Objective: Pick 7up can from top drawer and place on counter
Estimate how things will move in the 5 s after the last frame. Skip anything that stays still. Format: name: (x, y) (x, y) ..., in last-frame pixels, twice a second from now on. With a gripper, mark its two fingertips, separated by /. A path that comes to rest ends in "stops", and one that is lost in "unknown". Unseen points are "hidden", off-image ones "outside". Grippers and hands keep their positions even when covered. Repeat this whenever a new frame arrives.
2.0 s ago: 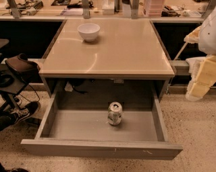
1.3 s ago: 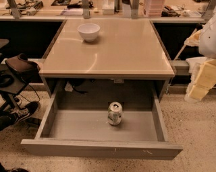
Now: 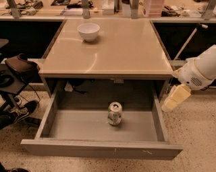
robot gripper with yellow fingers: (165, 109)/(173, 74) (140, 121)/(142, 86) (131, 129)/(135, 95) (129, 134)/(141, 102) (127, 135)/(143, 106) (125, 133)/(144, 107) (119, 120)/(145, 110) (118, 117)/(144, 108) (110, 117)/(137, 109) (101, 116)/(130, 110) (96, 113)/(127, 106)

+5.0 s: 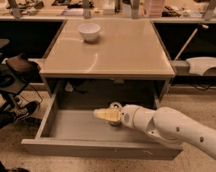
7up can: (115, 114) (115, 114) (114, 113) (112, 113) (108, 115) (108, 113) (110, 106) (111, 84) (109, 59) (107, 55) (113, 53)
robot gripper with yellow fingers: (96, 113)/(127, 106) (90, 111)/(123, 101) (90, 113)/(122, 102) (91, 114)/(119, 103) (96, 110)/(112, 103) (98, 107)/(111, 102) (101, 100)/(112, 96) (99, 75)/(114, 70) (93, 47)/(111, 40) (87, 43)/(104, 35) (98, 41)/(112, 34)

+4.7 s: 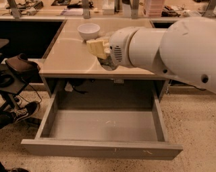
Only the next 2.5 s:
7up can: (107, 55) (116, 53) (120, 47) (122, 40) (122, 38) (121, 38)
robot gripper with yellow fingers: (88, 43)/(105, 35) (103, 40)/(115, 34) (109, 34)/(120, 29) (112, 27)/(122, 22) (112, 25)/(122, 20) (111, 25)/(121, 20)

